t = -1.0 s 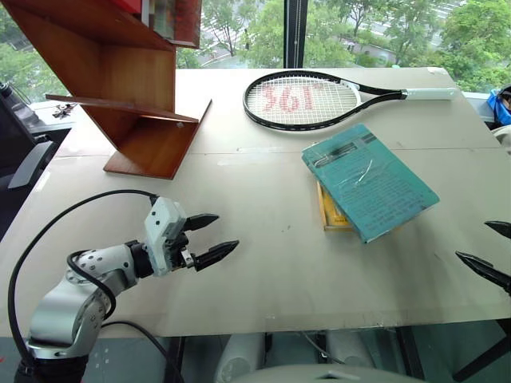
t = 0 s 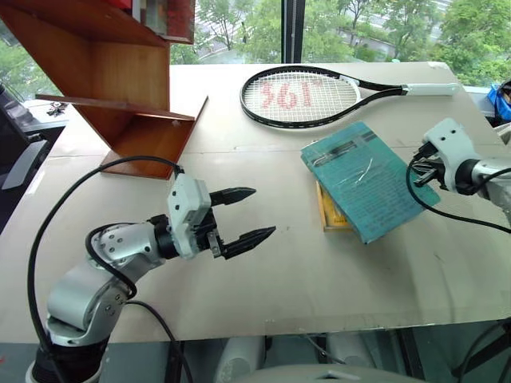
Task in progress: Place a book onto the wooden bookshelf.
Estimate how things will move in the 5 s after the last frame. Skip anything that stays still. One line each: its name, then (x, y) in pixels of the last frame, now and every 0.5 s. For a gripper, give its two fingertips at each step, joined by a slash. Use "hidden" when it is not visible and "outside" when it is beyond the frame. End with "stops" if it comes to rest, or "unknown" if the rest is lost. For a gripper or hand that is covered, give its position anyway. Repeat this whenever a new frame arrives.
teal book: (367, 179) (340, 193) (340, 193) (340, 193) (340, 193) (306, 171) (225, 111) (148, 54) (100, 75) (99, 83) (98, 90)
left gripper: (256, 190)/(276, 227) (252, 201)/(273, 235) (265, 218)/(260, 220) (311, 188)/(299, 208) (325, 185)/(315, 199) (289, 168)/(284, 176) (216, 121)/(212, 128) (148, 45)/(145, 61) (116, 64)/(114, 81) (174, 96)/(184, 122) (232, 129)/(254, 162)
right gripper: (409, 164)/(403, 175) (372, 168)/(371, 181) (442, 195)/(423, 239) (430, 203)/(406, 247) (424, 211)/(399, 254) (413, 186)/(389, 231) (392, 151)/(372, 199) (373, 132)/(356, 180) (372, 134)/(353, 184) (378, 132)/(359, 180) (383, 130)/(365, 177)

